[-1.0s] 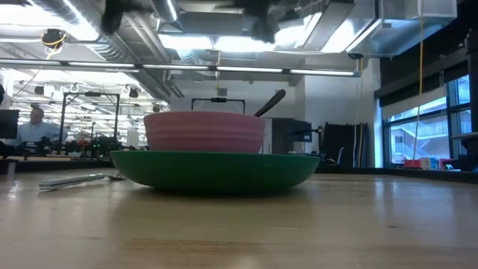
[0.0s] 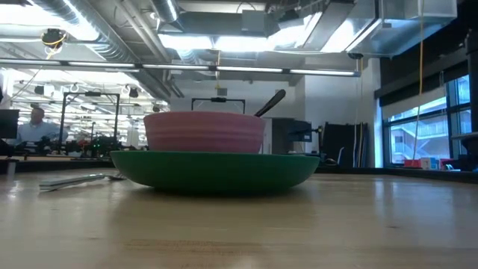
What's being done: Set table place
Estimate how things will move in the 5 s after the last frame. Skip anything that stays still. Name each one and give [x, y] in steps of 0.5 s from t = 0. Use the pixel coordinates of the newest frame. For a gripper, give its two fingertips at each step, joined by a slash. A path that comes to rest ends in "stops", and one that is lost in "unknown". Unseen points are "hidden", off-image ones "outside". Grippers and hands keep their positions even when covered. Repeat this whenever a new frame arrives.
robot's left gripper: outside outside outside outside [113, 16]/[103, 1] [114, 21]/[104, 6] stops
robot's right gripper: outside outside outside outside outside/[405, 0] [413, 11]/[404, 20] [422, 74]/[413, 80] [421, 62]/[413, 69] [408, 46]/[400, 51] stops

